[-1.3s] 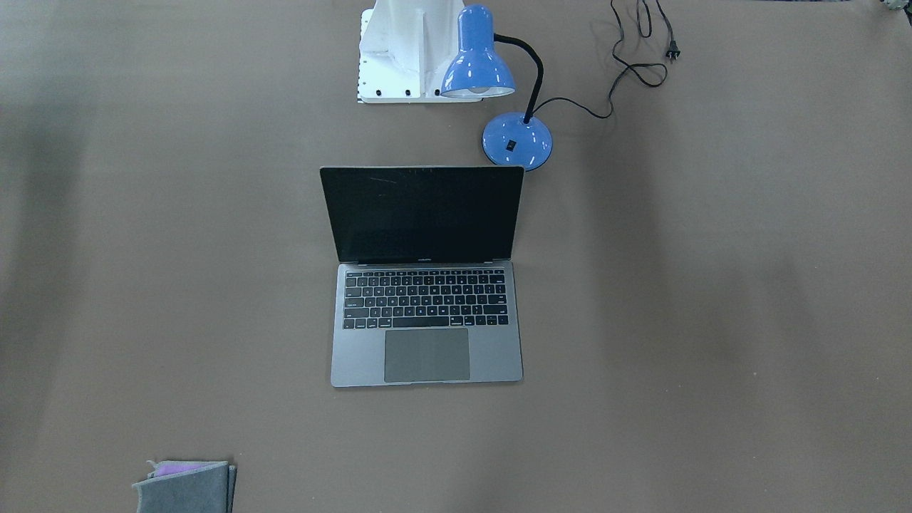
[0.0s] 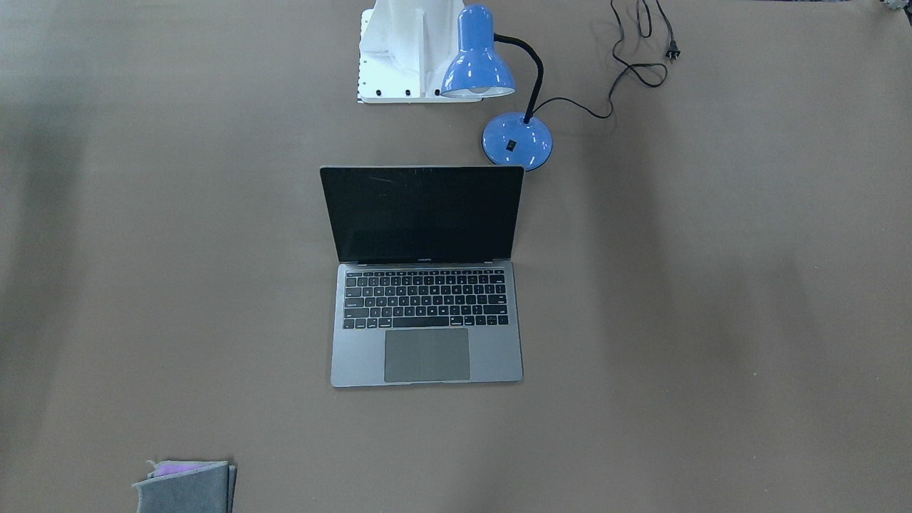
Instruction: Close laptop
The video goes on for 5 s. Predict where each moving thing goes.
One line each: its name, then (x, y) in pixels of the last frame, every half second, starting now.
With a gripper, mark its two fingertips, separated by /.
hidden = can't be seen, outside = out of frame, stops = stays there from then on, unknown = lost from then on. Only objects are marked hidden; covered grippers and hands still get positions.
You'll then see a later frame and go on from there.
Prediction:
silver laptop: (425, 276) (425, 276) (425, 276) (425, 276) (425, 276) (425, 276) (425, 276) (425, 276) (425, 283) (425, 294) (426, 318)
robot's left gripper: outside outside outside (888, 110)/(865, 108) (685, 107)/(685, 107) (576, 109)/(576, 109) (525, 141)/(525, 141) (508, 156)/(508, 156) (501, 175)/(501, 175) (507, 207)/(507, 207) (512, 255)/(512, 255)
robot's right gripper: outside outside outside (66, 180)/(27, 195) (230, 155)/(225, 156) (314, 136)/(314, 136) (336, 143)/(336, 143) (339, 153)/(339, 153) (342, 169)/(342, 169) (346, 202)/(346, 202) (346, 258)/(346, 258)

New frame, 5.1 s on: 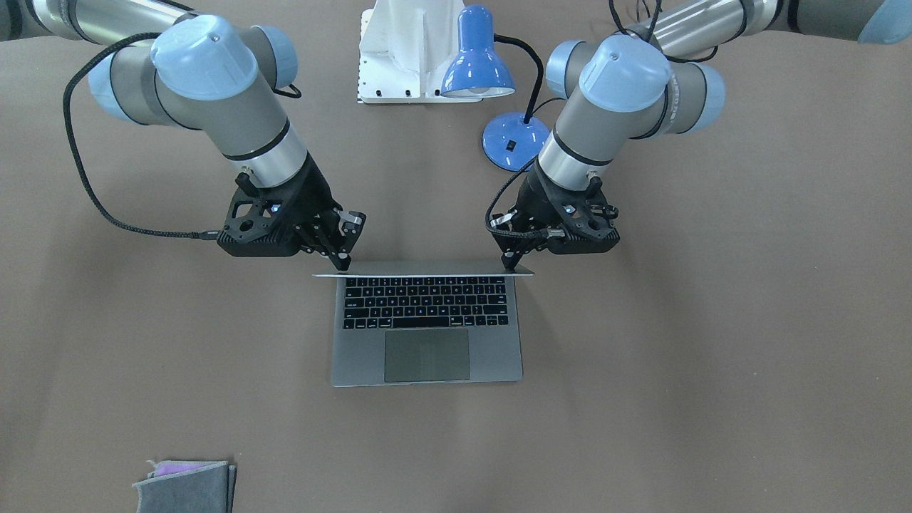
robot's left gripper: (512, 263)/(512, 263) (508, 326)/(508, 326) (503, 357)/(503, 357) (497, 363)/(497, 363) (495, 351)/(495, 351) (640, 271)/(603, 270) (851, 183)/(797, 171) outside/(908, 128) outside outside outside
robot's right gripper: (346, 267)/(346, 267) (357, 320)/(357, 320) (359, 357)/(359, 357) (359, 358)/(359, 358) (342, 361)/(342, 361) (154, 334)/(154, 334) outside outside outside outside outside

